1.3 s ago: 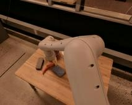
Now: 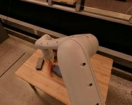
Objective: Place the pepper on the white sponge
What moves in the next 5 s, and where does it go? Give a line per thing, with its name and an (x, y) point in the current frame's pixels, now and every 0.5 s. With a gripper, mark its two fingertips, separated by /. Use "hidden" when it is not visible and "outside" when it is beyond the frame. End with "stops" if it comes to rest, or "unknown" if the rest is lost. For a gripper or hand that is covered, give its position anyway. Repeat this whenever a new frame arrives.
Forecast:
red chili pepper: (50, 69) (50, 68) (50, 67) (50, 66) (52, 66) (53, 68) (54, 70) (57, 72) (59, 73) (61, 73) (61, 73)
robot's right gripper: (50, 63)/(51, 63) (50, 61)/(51, 61) (49, 59)/(50, 58) (50, 60)/(51, 60) (53, 60)/(54, 60) (55, 62)/(55, 62) (56, 63)/(57, 63) (58, 65)/(59, 65) (60, 66)/(61, 66) (63, 66)/(64, 66) (62, 66)/(63, 66)

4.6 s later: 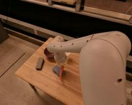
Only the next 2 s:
robot's right gripper: (63, 66)/(64, 66) (62, 66)/(63, 66) (61, 66)/(62, 66) (58, 66)/(66, 66) (55, 65)/(68, 66)

